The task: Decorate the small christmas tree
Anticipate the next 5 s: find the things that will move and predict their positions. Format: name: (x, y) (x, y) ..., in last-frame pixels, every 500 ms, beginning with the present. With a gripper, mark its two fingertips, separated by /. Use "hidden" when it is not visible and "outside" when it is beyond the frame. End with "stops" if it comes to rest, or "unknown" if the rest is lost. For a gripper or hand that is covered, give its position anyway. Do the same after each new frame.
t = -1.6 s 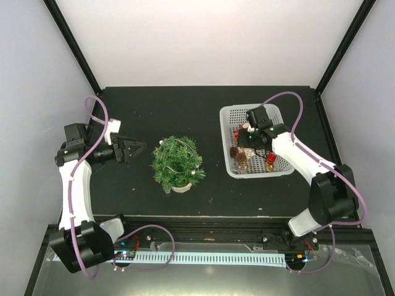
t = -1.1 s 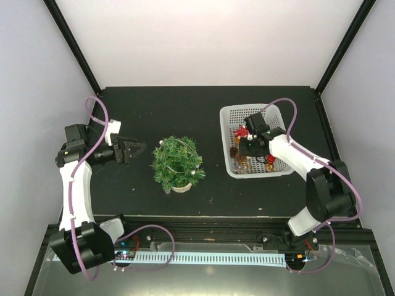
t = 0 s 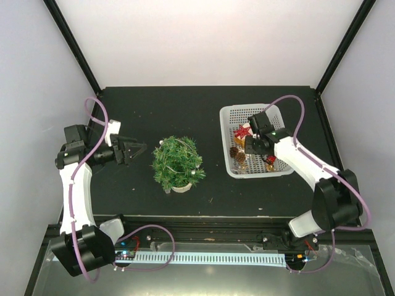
gold lettering ornament: hidden hidden (201, 129) (179, 152) (167, 162) (168, 157) (168, 157) (166, 159) (167, 160) (169, 160) (170, 159)
robot's right gripper: (253, 147)/(253, 147) (252, 130)/(252, 130) (203, 125)/(203, 125) (180, 151)/(180, 151) (165, 161)/(165, 161) (167, 149)/(167, 149) (165, 150)/(165, 150) (164, 151)/(164, 151) (163, 152)/(164, 151) (164, 154)/(168, 150) (169, 147)/(172, 144)

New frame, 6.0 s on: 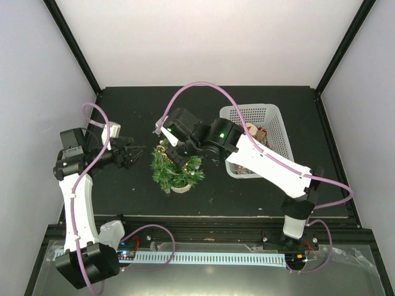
gold lettering ornament: (173, 160) (173, 158) (173, 155) (172, 157) (170, 158) hidden hidden (173, 171) stops
robot's right gripper: (171, 149)/(171, 149) (171, 146)/(171, 146) (171, 146)/(171, 146) (168, 151)/(168, 151) (167, 151)/(169, 150) (166, 154)/(171, 148) (166, 155)/(169, 151) (163, 155)/(169, 148) (167, 149)/(174, 142) (241, 117)/(252, 117) (247, 130)/(258, 137)

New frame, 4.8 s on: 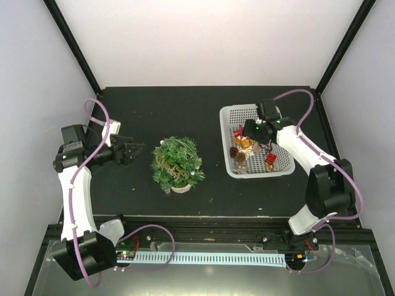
red star topper: (241, 132) (241, 132) (240, 133) (238, 134) (236, 133) (234, 132) (234, 132) (236, 132) (242, 131) (242, 137) (239, 140)
pale wooden heart ornament: hidden (249, 129) (248, 129) (246, 128) (245, 127) (244, 127) (243, 128) (241, 129) (242, 119) (241, 127) (238, 134)
robot's right gripper: (242, 131)/(255, 135) (244, 130)/(252, 138) (244, 128)/(251, 136) (244, 130)/(251, 137) (244, 130)/(248, 133) (241, 125)/(243, 127) (238, 124)/(239, 126) (241, 124)/(241, 124) (244, 121)/(244, 121) (242, 129)/(243, 129) (237, 130)/(243, 132)

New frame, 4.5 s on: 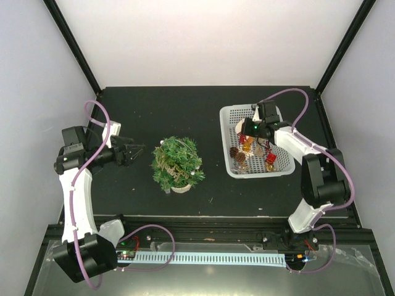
red star topper: (243, 137) (239, 140) (239, 140) (239, 140) (239, 141) (239, 139) (239, 135) (242, 123) (223, 138) (187, 175) (167, 197)
pale wooden heart ornament: (241, 126) (238, 134) (238, 134) (238, 134) (239, 134) hidden hidden (239, 134) stops
robot's left gripper: (133, 141)/(145, 148) (133, 141)/(145, 148) (133, 141)/(145, 148) (133, 141)/(145, 148) (133, 141)/(145, 148) (133, 141)/(145, 148) (133, 141)/(145, 148) (128, 133)/(142, 143) (128, 132)/(143, 153) (144, 155)/(151, 183) (149, 171)/(154, 199)
robot's right gripper: (243, 128)/(243, 128) (237, 130)/(243, 132) (237, 130)/(243, 131) (239, 130)/(245, 131) (240, 137)/(246, 139) (238, 138)/(244, 139) (237, 135)/(237, 135) (244, 120)/(244, 120) (224, 127)/(224, 127) (191, 175)/(191, 175) (170, 195)/(170, 195)

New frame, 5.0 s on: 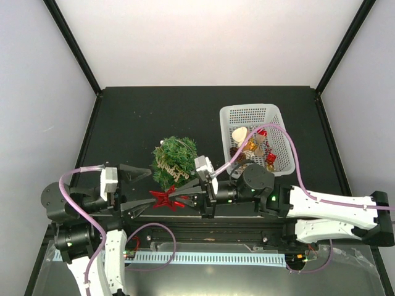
red star topper: (165, 199) (162, 197) (156, 192) (149, 169) (139, 133) (125, 105) (113, 82) (144, 110) (164, 129) (171, 136) (173, 138)
robot's left gripper: (149, 171)/(154, 199) (151, 178)/(155, 201) (154, 193)/(154, 193) (149, 178)/(149, 178) (135, 137)/(135, 137) (116, 104)/(116, 104) (108, 88)/(108, 88) (140, 114)/(140, 114) (162, 136)/(162, 136) (165, 137)/(165, 137) (168, 140)/(168, 140)
robot's right gripper: (169, 196)/(169, 196) (164, 197)/(164, 197) (158, 191)/(158, 191) (164, 188)/(165, 180) (176, 179)/(183, 165) (182, 178)/(192, 166) (181, 177)/(192, 165) (190, 178)/(201, 169) (206, 183)/(217, 175) stops

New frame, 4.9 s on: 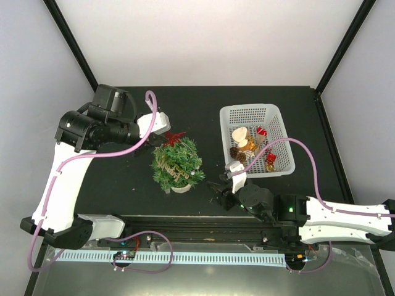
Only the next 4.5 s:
robot's left gripper: (167, 140)/(167, 140) (169, 140)/(169, 140) (165, 140)/(165, 140) (165, 140)/(165, 140) (167, 139)/(167, 139) (167, 143)/(167, 143) (168, 145)/(168, 145) (168, 146)/(168, 146) (165, 140)/(168, 151) (150, 145)/(158, 164)
robot's right gripper: (209, 184)/(220, 177) (208, 185)/(218, 178) (207, 186)/(218, 179) (207, 186)/(218, 179) (206, 187)/(217, 179) (206, 187)/(217, 180) (206, 187)/(216, 180) (206, 188)/(216, 180) (205, 188)/(216, 181) (196, 187)/(207, 178)

